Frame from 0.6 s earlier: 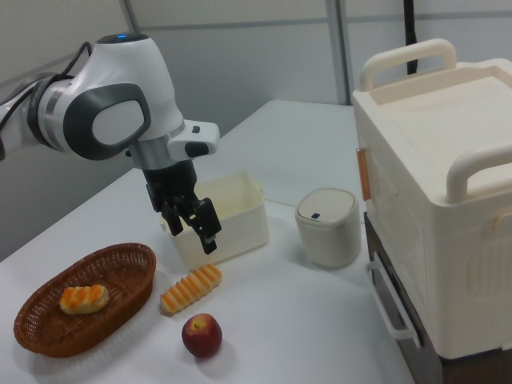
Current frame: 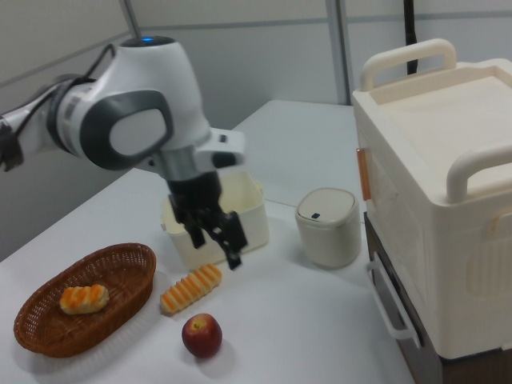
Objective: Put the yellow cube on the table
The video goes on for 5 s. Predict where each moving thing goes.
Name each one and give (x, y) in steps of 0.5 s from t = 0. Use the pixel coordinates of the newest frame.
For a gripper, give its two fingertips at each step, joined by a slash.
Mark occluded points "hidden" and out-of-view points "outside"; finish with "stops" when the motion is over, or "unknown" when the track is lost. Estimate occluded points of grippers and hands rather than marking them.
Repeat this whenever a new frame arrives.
yellow cube: hidden hidden hidden hidden hidden hidden hidden (318, 367) (319, 380) stops
gripper: (236, 268)/(204, 249) (309, 337)/(261, 310) outside outside outside outside outside (313, 341)/(279, 333) (288, 312)/(247, 303) (235, 262)/(204, 253) (206, 245)/(177, 233)

